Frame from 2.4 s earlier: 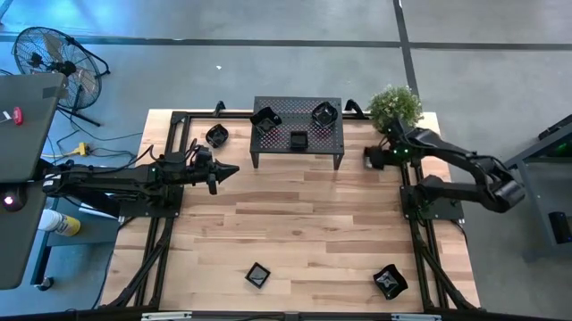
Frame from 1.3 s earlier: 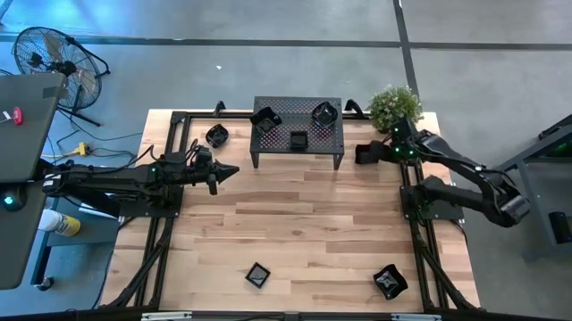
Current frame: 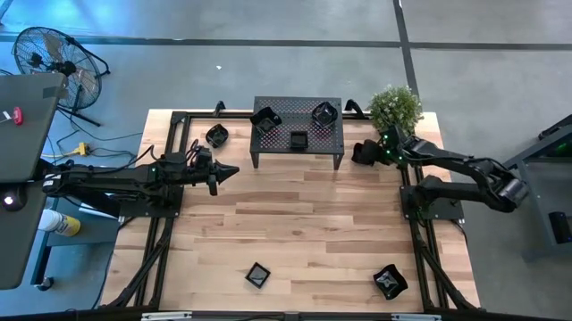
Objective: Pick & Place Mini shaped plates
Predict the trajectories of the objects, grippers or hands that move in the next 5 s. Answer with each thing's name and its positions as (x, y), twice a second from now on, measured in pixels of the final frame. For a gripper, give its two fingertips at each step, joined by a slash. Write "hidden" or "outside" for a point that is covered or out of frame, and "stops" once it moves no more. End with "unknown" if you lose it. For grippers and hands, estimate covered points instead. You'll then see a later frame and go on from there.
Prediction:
black flared square dish: (365, 153) (369, 160) (370, 169) (330, 195) (290, 211) (270, 212) (268, 211) (268, 211) (269, 214) (265, 184) (260, 127)
robot's left gripper: (239, 169)/(239, 169) (239, 171)/(239, 171) (239, 171)/(239, 171) (239, 171)/(239, 171) (239, 175)/(239, 175) (237, 188)/(237, 188) (247, 193)/(247, 193) (260, 202)/(262, 206) (260, 207)/(261, 208) (256, 186)/(256, 186) (247, 116)/(247, 116)
robot's right gripper: (372, 157)/(372, 157) (374, 163)/(374, 163) (381, 166)/(381, 166) (343, 204)/(343, 204) (298, 204)/(298, 204) (274, 199)/(276, 197) (304, 196)/(304, 195) (327, 187)/(327, 187) stops

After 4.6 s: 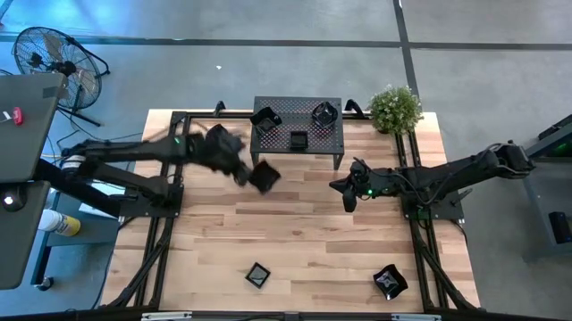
black flared square dish: (264, 177) (259, 115) (262, 117) stops
black flared square dish: (390, 282) (390, 282) (390, 282) (390, 282) (390, 282) (390, 282) (390, 282) (383, 279) (366, 274) (327, 246) (276, 206)
robot's left gripper: (254, 171)/(254, 171) (248, 113)/(248, 113) (252, 113)/(252, 113) (247, 107)/(252, 109) (247, 118)/(248, 119) (251, 165)/(251, 165) (247, 174)/(247, 174) (246, 175)/(246, 175) (244, 176)/(244, 176) (229, 170)/(229, 170) (227, 176)/(227, 176)
robot's right gripper: (329, 185)/(329, 185) (329, 184)/(329, 184) (329, 182)/(329, 182) (329, 183)/(329, 182) (329, 190)/(329, 190) (356, 238)/(356, 236) (385, 269)/(381, 262) (386, 271)/(385, 269) (381, 275)/(381, 275) (335, 235)/(335, 235) (282, 200)/(282, 200)

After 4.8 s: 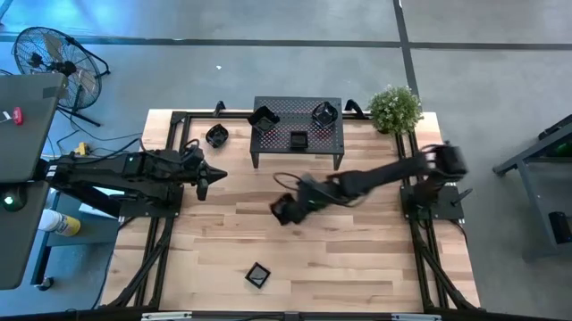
black flared square dish: (285, 210) (263, 202) (264, 199) (264, 198) (264, 198) (268, 191) (269, 171) (267, 143) (265, 116) stops
robot's left gripper: (227, 174)/(227, 174) (227, 179)/(227, 179) (237, 185)/(237, 185) (251, 189)/(254, 192) (257, 190)/(260, 194) (260, 192)/(260, 192) (257, 149)/(257, 149) (250, 118)/(250, 118) (255, 115)/(255, 115) (253, 112)/(256, 114) (254, 133)/(254, 133)
robot's right gripper: (298, 208)/(298, 208) (274, 199)/(274, 199) (276, 196)/(279, 193) (296, 186)/(297, 186) (307, 182)/(307, 182) (307, 181)/(307, 180) (307, 181)/(307, 181) (307, 181)/(307, 181) (307, 181)/(307, 180) (307, 180)/(307, 180) (310, 185)/(310, 185)

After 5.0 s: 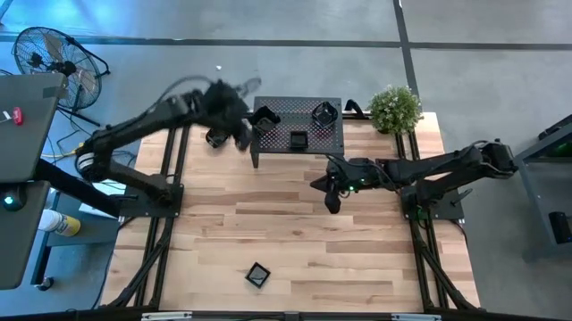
small black square dish: (257, 275) (257, 275) (257, 275) (258, 274) (264, 250) (288, 162) (298, 137) stops
robot's left gripper: (254, 133)/(254, 133) (251, 221)/(251, 221) (248, 265)/(250, 268) (250, 271)/(254, 273) (255, 256)/(256, 256) (282, 156)/(282, 156) (290, 137)/(290, 137) (293, 138)/(293, 137) (293, 138)/(296, 137) (281, 135)/(285, 134) (236, 136)/(236, 137)
robot's right gripper: (310, 185)/(310, 185) (325, 185)/(325, 185) (328, 188)/(328, 188) (331, 186)/(331, 186) (331, 184)/(331, 184) (331, 178)/(331, 178) (330, 176)/(330, 176) (330, 176)/(330, 176) (330, 176)/(331, 176) (331, 175)/(331, 175) (331, 170)/(331, 170)

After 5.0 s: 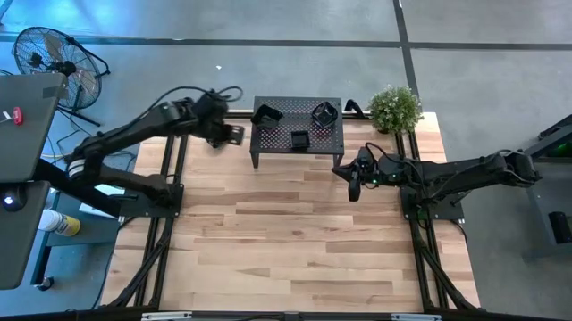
black rounded dish: (216, 136) (217, 135) (219, 134) (219, 134) (220, 132) (219, 121) (229, 124) (256, 142) (269, 144) (278, 145) (292, 132)
robot's left gripper: (236, 136)/(236, 137) (220, 134)/(222, 134) (212, 140)/(220, 136) (214, 147)/(220, 142) (218, 144)/(219, 143) (218, 128)/(218, 128) (225, 133)/(225, 133) (262, 158)/(262, 158) (272, 152)/(272, 152) (273, 152)/(273, 152) (273, 151)/(277, 153)
robot's right gripper: (331, 170)/(331, 170) (332, 168)/(332, 168) (332, 168)/(332, 168) (331, 169)/(331, 169) (331, 169)/(331, 169) (331, 170)/(331, 170) (330, 179)/(330, 179) (324, 160)/(324, 159) (296, 146)/(300, 144) (290, 144)/(292, 143) (300, 129)/(300, 129)

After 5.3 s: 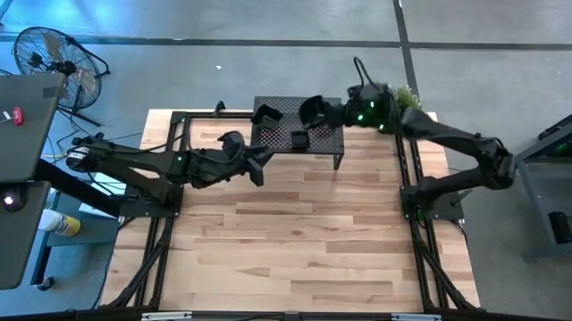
black rounded dish: (313, 111) (317, 112) (321, 114) stops
robot's left gripper: (267, 147)/(273, 152) (272, 157)/(272, 157) (274, 162)/(274, 162) (263, 152)/(263, 152) (260, 155)/(260, 155) (257, 156)/(257, 156) (259, 148)/(259, 148) (254, 156)/(254, 157) (221, 156)/(221, 156) (226, 165)/(226, 165) (227, 163)/(227, 163)
robot's right gripper: (321, 113)/(321, 113) (335, 111)/(335, 111) (335, 111)/(335, 111) (335, 107)/(339, 106) (312, 135)/(312, 134) (333, 152)/(333, 152) (353, 159)/(353, 159) (366, 163)/(366, 163) (365, 162)/(365, 162) (366, 151)/(366, 151) (366, 152)/(366, 151)

